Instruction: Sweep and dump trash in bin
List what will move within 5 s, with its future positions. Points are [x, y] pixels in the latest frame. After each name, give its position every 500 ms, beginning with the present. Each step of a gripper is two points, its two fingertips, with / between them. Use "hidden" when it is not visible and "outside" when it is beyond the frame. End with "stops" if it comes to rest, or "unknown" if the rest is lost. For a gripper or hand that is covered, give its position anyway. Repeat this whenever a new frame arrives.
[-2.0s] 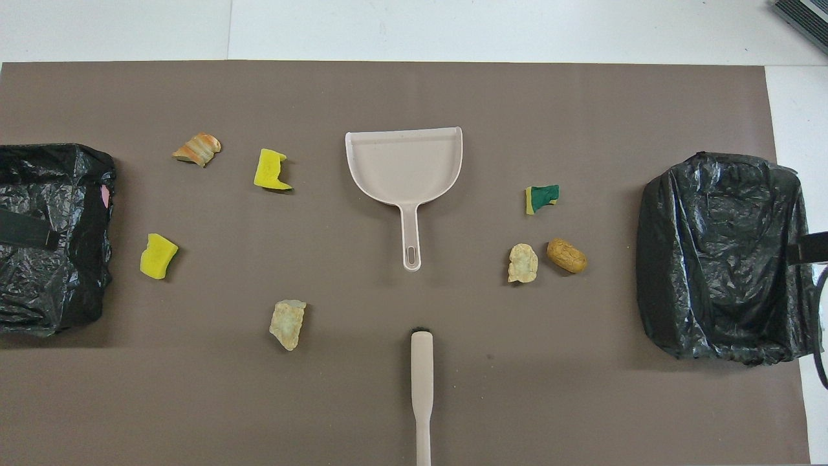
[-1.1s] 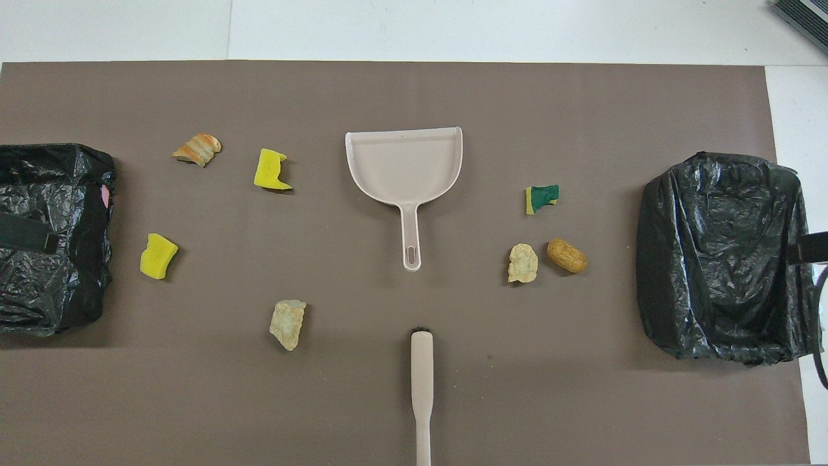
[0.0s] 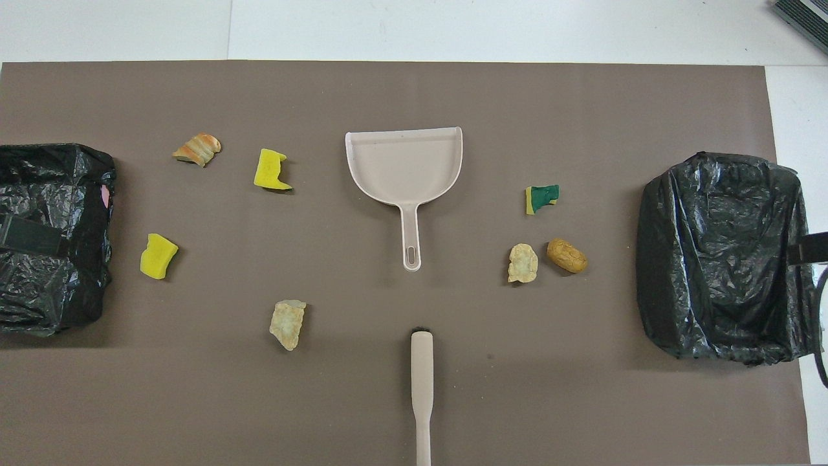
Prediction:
beige dustpan: [405, 184] [405, 184] [405, 184] [405, 184] [405, 184] [405, 184] [405, 184] [405, 184] [414, 183] [426, 176] [437, 201]
beige hand brush: [422, 408] [422, 408] [422, 408] [422, 408] [422, 408] [422, 408] [422, 408] [418, 409] [371, 393] [301, 350] [311, 357]
robot's left gripper: [58, 248]/outside [74, 250]/outside [144, 266]/[66, 260] [308, 324]/[240, 318] [416, 414]/[358, 409] [447, 455]/[394, 451] [446, 448]/[398, 445] [427, 449]/[408, 448] [383, 432]/[368, 434] [303, 383]/[287, 384] [316, 393]/[301, 393]
robot's right gripper: outside/[795, 254] outside/[782, 256] [752, 218]/[684, 222] [674, 199]/[611, 200] [582, 210]/[525, 206] [510, 224]/[460, 215] [435, 238]/[388, 227] [427, 234]/[383, 225] [418, 233]/[402, 231] [451, 219]/[434, 221] [495, 236]/[482, 248]

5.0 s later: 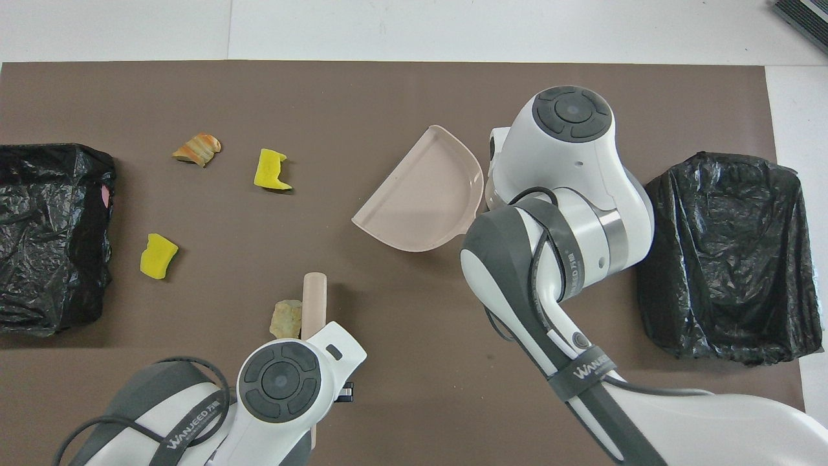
beige dustpan: [437, 202] [439, 247] [413, 267] [406, 265] [402, 264] [407, 272] [413, 277] stops
beige hand brush: [312, 357] [273, 351] [201, 294] [118, 282] [104, 297] [194, 308] [299, 327] [315, 308] [272, 259] [151, 191] [124, 169]
pale bread chunk with crust: [287, 324] [260, 316] [189, 275] [191, 272] [192, 271] [244, 286] [328, 310] [357, 309] stops
yellow sponge piece: [158, 256] [158, 256] [158, 256] [158, 256] [158, 256] [226, 258] [329, 275] [354, 277] [349, 272] stops
robot's left gripper: [317, 393]/[302, 394] [281, 381]/[267, 383] [209, 327]/[195, 329] [130, 301]/[114, 301] [102, 331]/[86, 332] [199, 339]/[184, 341] [311, 357]/[297, 359] [362, 352]/[348, 353] [287, 295]/[273, 298] [146, 229]/[131, 227] [108, 202]/[95, 196]
robot's right gripper: [496, 236]/[484, 249] [501, 258]/[496, 274] [474, 272]/[469, 289] [462, 278]/[455, 294] [460, 280]/[454, 296] [466, 286]/[459, 301] [472, 290]/[466, 306] stops

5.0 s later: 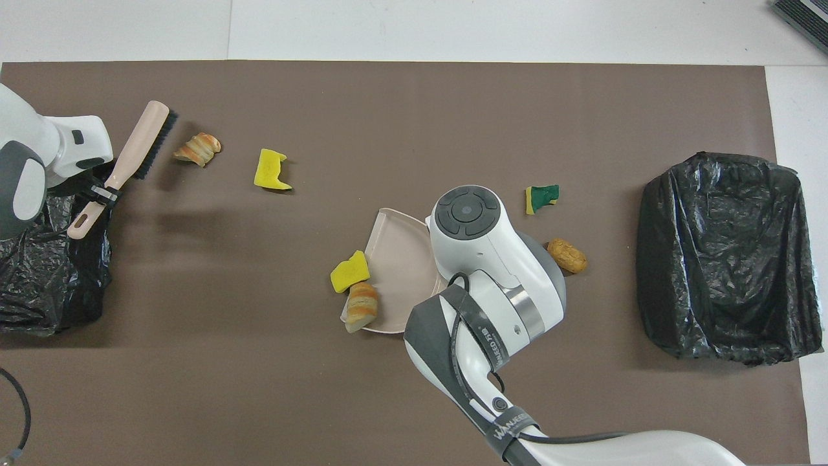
beige dustpan: [413, 277] [413, 277] [413, 277] [413, 277] [416, 273] [423, 264] [495, 233] [626, 206] [769, 228] [824, 254] [827, 262]
beige hand brush: [123, 168] [178, 168] [278, 217] [336, 267] [342, 294] [316, 321] [351, 381] [390, 426] [396, 434] [400, 432] [402, 430]
striped croissant piece: [198, 150] [228, 149] [324, 193] [384, 231] [415, 238] [423, 227] [493, 193] [620, 164] [761, 184] [814, 206] [781, 220]
pale bread chunk with crust: [361, 308] [361, 308] [364, 307] [374, 307] [385, 304] [393, 293] [460, 265] [581, 240] [728, 265] [800, 292] [765, 304]
notched yellow sponge piece: [272, 170] [272, 170] [325, 221] [376, 258] [397, 265] [403, 254] [473, 222] [597, 194] [741, 218] [801, 246] [764, 259]
yellow sponge piece: [349, 272] [349, 272] [361, 272] [394, 278] [422, 282] [431, 272] [503, 244] [630, 221] [774, 241] [826, 267] [800, 280]
robot's left gripper: [109, 201]/[96, 196] [167, 200]/[155, 193] [262, 247]/[253, 239] [334, 305]/[323, 299] [321, 321]/[309, 316] [313, 346]/[299, 347] [351, 414]/[337, 415] outside outside outside [399, 393]/[346, 400]
robot's right gripper: [472, 291]/[466, 306] [472, 291]/[466, 306] [472, 291]/[466, 307] [472, 291]/[466, 307] [472, 291]/[466, 307] [479, 285]/[472, 300] [564, 252]/[558, 269] [700, 233]/[693, 250] outside outside outside

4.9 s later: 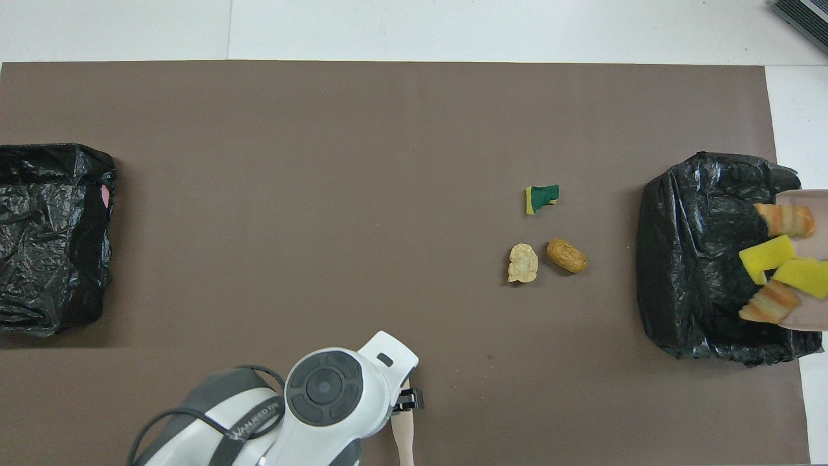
beige dustpan: [827, 261] [827, 264] hidden [792, 252] [655, 230] [501, 209] [409, 210] [388, 205] stops
striped croissant piece: [785, 219] [745, 232] [745, 232] hidden hidden hidden [745, 232] stops
pale bread chunk with crust: [770, 303] [725, 312] [724, 312] [724, 312] [724, 312] hidden [724, 312] stops
notched yellow sponge piece: [766, 258] [750, 267] [750, 267] hidden hidden hidden [750, 267] stops
yellow sponge piece: [805, 276] [758, 314] [758, 315] [758, 315] hidden hidden [758, 315] stops
robot's left gripper: [406, 409]/[354, 417] [329, 292]/[270, 298] [230, 248]/[160, 251] [144, 236]/[66, 233] [91, 231]/[11, 228] [68, 235]/outside [64, 237]/outside [63, 237]/outside [68, 238]/outside [68, 240]/outside [111, 233]/[30, 228]
robot's right gripper: outside outside outside outside [708, 290]/[685, 298] [509, 266]/[489, 268] [420, 257]/[402, 257] [399, 251]/[382, 251] [395, 247]/[377, 247] [438, 252]/[386, 251] [458, 352]/[397, 359]

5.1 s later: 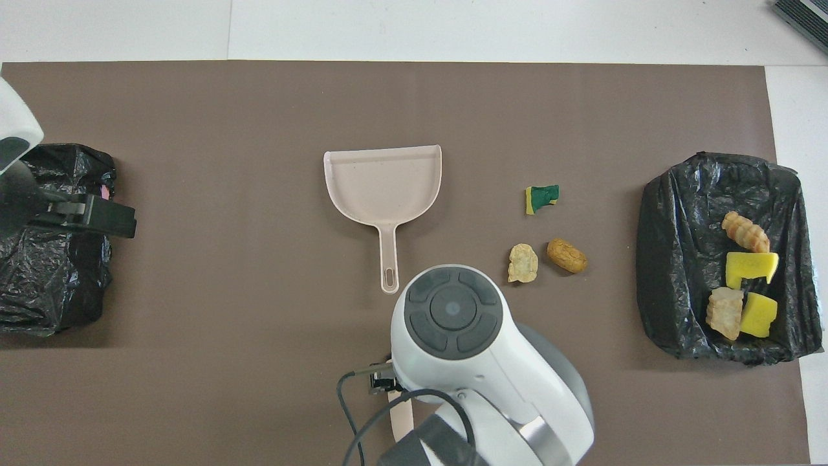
beige dustpan: [383, 203] [383, 203] [383, 203] [383, 203] [387, 202] [374, 184] [370, 199] [371, 247] [372, 272] [368, 282] [365, 289]
beige hand brush: [402, 430] [402, 430] [402, 430] [402, 430] [401, 430] [402, 428] [471, 406] [569, 322] [597, 301] [567, 305] [511, 319]
pale yellow food piece: [523, 263] [523, 263] [523, 263] [523, 263] [523, 263] [523, 263] [523, 263] [523, 263] [515, 265] [496, 270] [451, 282]
brown nugget: [567, 256] [567, 256] [567, 256] [567, 256] [567, 256] [567, 256] [567, 256] [567, 256] [555, 258] [526, 262] [473, 275]
robot's left gripper: [128, 226]/[47, 220] [290, 194]/[226, 189] [404, 230]/[353, 228] [406, 248]/[359, 246] [392, 245]/[375, 244] [366, 234]/[350, 229] [325, 235]/[315, 222] [316, 257]/[315, 241] [313, 283]/[313, 266] [306, 293]/[307, 276] [306, 293]/[307, 277]
robot's right gripper: [456, 376]/[396, 384] outside outside outside outside outside outside [579, 371]/[564, 372] [632, 339]/[617, 342] [604, 337]/[591, 341] [524, 361]/[511, 365]

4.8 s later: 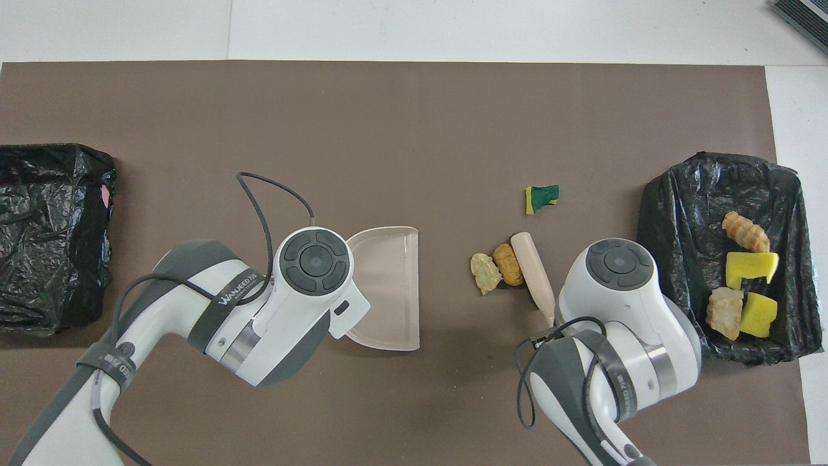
beige dustpan: [365, 289] [365, 289] [364, 290] [362, 290] [362, 290] [362, 290] [359, 289] [357, 289] [355, 288] [335, 276] [248, 246]
beige hand brush: [549, 308] [453, 335] [418, 339] [509, 289] [569, 229] [575, 228] [486, 288] [436, 318] [447, 322] [480, 333] [460, 359]
green and yellow sponge piece: [542, 198] [542, 198] [542, 198] [542, 198] [542, 198] [527, 207] [443, 251] [396, 273] [387, 273] [374, 260] [294, 230]
pale yellow food piece: [485, 273] [398, 296] [369, 300] [370, 300] [370, 300] [370, 300] [367, 299] [359, 305] [350, 311] [331, 299] [248, 267]
brown nugget: [508, 264] [419, 292] [391, 294] [396, 294] [396, 294] [396, 294] [392, 292] [382, 296] [371, 300] [355, 289] [278, 260]
robot's left gripper: [306, 293]/[307, 277] [306, 293]/[307, 277] [304, 293]/[305, 276] [303, 293]/[304, 276] [303, 293]/[304, 276] [303, 293]/[304, 276] [298, 292]/[299, 275] [298, 292]/[299, 276] [297, 292]/[298, 275] [286, 283]/[286, 267] [192, 249]/[194, 231]
robot's right gripper: [562, 347]/[550, 351] [470, 381]/[458, 384] [427, 390]/[415, 391] [532, 335]/[518, 340] [625, 241]/[612, 248] [596, 259]/[584, 265] [496, 333]/[485, 337] [435, 376]/[423, 378] [465, 362]/[452, 365] [516, 383]/[501, 385] [465, 413]/[450, 414]

